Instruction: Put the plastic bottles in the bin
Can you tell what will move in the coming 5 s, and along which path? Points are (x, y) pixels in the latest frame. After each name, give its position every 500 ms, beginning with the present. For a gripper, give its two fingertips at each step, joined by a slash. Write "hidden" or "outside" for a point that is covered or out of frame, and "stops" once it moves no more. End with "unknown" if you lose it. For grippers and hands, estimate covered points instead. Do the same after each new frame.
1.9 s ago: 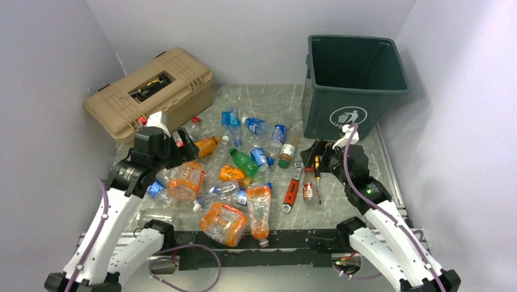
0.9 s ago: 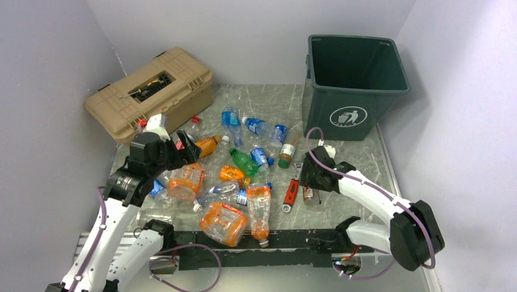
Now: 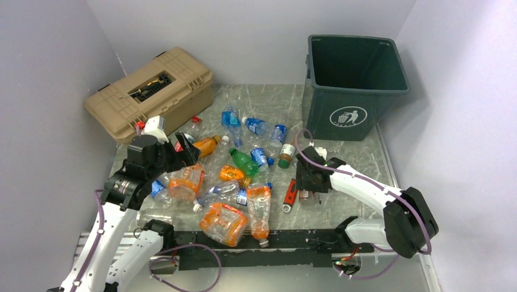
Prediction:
small red-capped bottle: (307, 186) (299, 164) (285, 159) (267, 164) (253, 165) (253, 157) (250, 154) (249, 155) (245, 159) stops
robot's left gripper: (177, 156)/(199, 151) (179, 155)/(201, 149) (216, 131)/(227, 134) (246, 137)/(252, 151) (242, 147)/(249, 164) (244, 164)/(247, 183) (250, 169)/(251, 183) (250, 171)/(250, 184) (243, 173)/(246, 186) stops
robot's right gripper: (300, 188)/(316, 190) (299, 176)/(314, 177) (275, 172)/(284, 161) (253, 185)/(258, 171) (250, 174)/(258, 161) (249, 166)/(255, 154) (244, 167)/(249, 155) (243, 168)/(253, 150) (263, 144)/(279, 126) (245, 141)/(263, 130) (243, 142)/(249, 137)

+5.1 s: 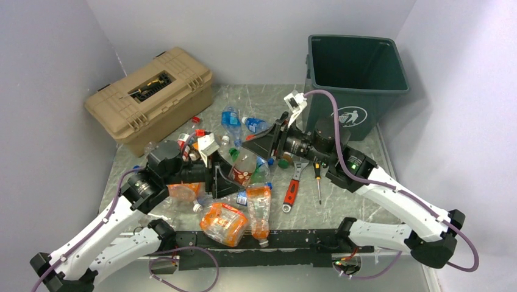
small red-capped bottle: (244, 161) (280, 138) (319, 55) (361, 60) hidden hidden hidden hidden hidden hidden hidden
robot's left gripper: (240, 173)/(244, 188) (213, 155)/(227, 174) (203, 152)/(222, 164) (204, 154)/(223, 165) (204, 154)/(223, 165) (204, 154)/(223, 165) (204, 155)/(224, 164) (206, 155)/(226, 164) (210, 156)/(230, 165) stops
robot's right gripper: (243, 142)/(249, 137) (287, 117)/(296, 112) (331, 28)/(346, 32) (378, 34)/(389, 41) (355, 52)/(377, 66) (322, 44)/(340, 56) (263, 157)/(281, 157) (268, 194)/(285, 192) (261, 233)/(276, 228) (257, 228)/(276, 222) (249, 224)/(268, 217)

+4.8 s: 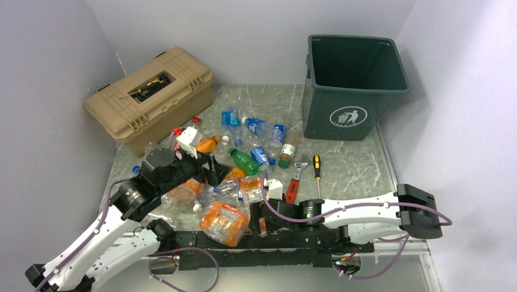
long clear bottle with orange label: (256, 206) (253, 205) (254, 202) (257, 199) (261, 197) (262, 195) (262, 184) (251, 149) (237, 134) stops
robot's left gripper: (213, 157)/(231, 167) (213, 157)/(232, 168) (212, 156)/(231, 167) (228, 161)/(239, 180) (244, 175)/(247, 191) (248, 184)/(249, 193) (249, 178)/(250, 186) (221, 142)/(226, 146) (212, 135)/(213, 137) (222, 137)/(222, 140) (222, 139)/(221, 142)
robot's right gripper: (249, 225)/(269, 218) (252, 218)/(264, 214) (254, 210)/(261, 205) (264, 203)/(270, 196) (273, 214)/(278, 206) (272, 213)/(276, 204) (264, 211)/(278, 189) (270, 163)/(285, 150) (284, 132)/(291, 125) (274, 125)/(271, 118) (275, 120)/(271, 116)

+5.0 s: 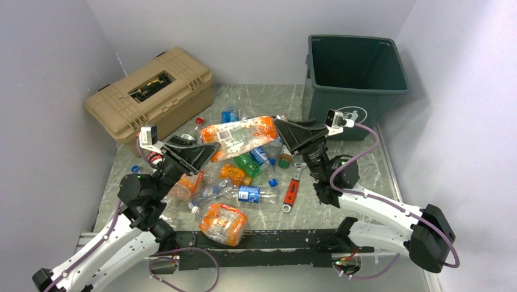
long clear bottle with orange label: (241, 136) (242, 142) (342, 76) (357, 71) (362, 74) (367, 78) hidden hidden hidden hidden hidden
robot's left gripper: (221, 139)/(220, 142) (217, 140)/(221, 144) (180, 130)/(201, 132) (189, 139)/(213, 142) (185, 142)/(209, 145) (185, 142)/(209, 145) (186, 143)/(210, 147) (187, 144)/(210, 148) (189, 145)/(212, 150) (194, 146)/(218, 152) (194, 146)/(217, 152)
robot's right gripper: (275, 119)/(271, 116) (275, 122)/(274, 118) (379, 66)/(386, 65) (362, 36)/(375, 39) (390, 32)/(401, 37) (385, 53)/(393, 58) (369, 47)/(390, 60) (281, 80)/(300, 72) (264, 170)/(280, 164) (252, 201)/(269, 185) (255, 203)/(267, 185)

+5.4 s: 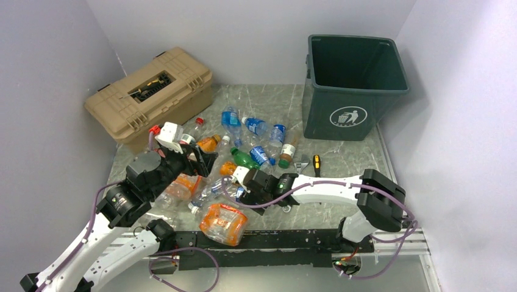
blue-capped Pepsi bottle: (245, 194) (245, 195) (243, 184) (253, 164) (256, 153) (241, 160) (231, 166) (233, 168) (236, 173) (238, 178) (239, 180)
robot's left gripper: (194, 146)/(217, 152) (194, 146)/(217, 152) (193, 146)/(216, 152) (188, 145)/(209, 154) (229, 158)/(239, 177) (231, 159)/(239, 180) (237, 166)/(241, 179) (238, 169)/(241, 180) (239, 169)/(241, 179) (244, 179)/(245, 190) (244, 181)/(244, 192)
robot's right gripper: (255, 206)/(264, 190) (256, 207)/(263, 194) (261, 202)/(267, 190) (266, 181)/(277, 172) (252, 172)/(261, 163) (236, 183)/(242, 172) (228, 194)/(231, 182) (227, 199)/(233, 180) (257, 175)/(271, 153) (253, 138)/(272, 121) (248, 147)/(259, 131)

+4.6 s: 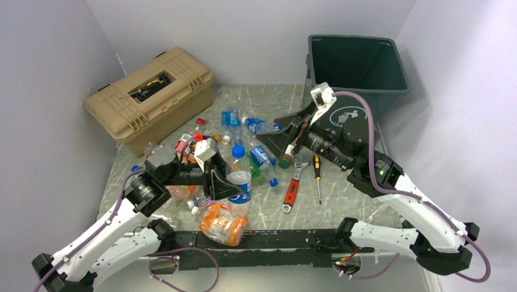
blue-capped Pepsi bottle: (239, 179) (239, 180) (239, 180) (239, 180) (239, 180) (271, 132) (368, 30) (366, 56) hidden hidden hidden
robot's left gripper: (244, 180)/(245, 191) (244, 181)/(244, 192) (244, 181)/(244, 192) (244, 180)/(244, 191) (244, 181)/(244, 191) (206, 153)/(220, 174) (195, 145)/(213, 159) (200, 147)/(218, 159) (196, 146)/(215, 156) (191, 146)/(212, 153) (187, 145)/(211, 149)
robot's right gripper: (257, 135)/(274, 120) (242, 148)/(251, 134) (237, 149)/(243, 137) (233, 153)/(237, 144) (231, 156)/(234, 150) (270, 108)/(277, 103) outside (385, 36)/(395, 40) (364, 33)/(388, 47) (278, 64)/(303, 63) (263, 167)/(285, 163)

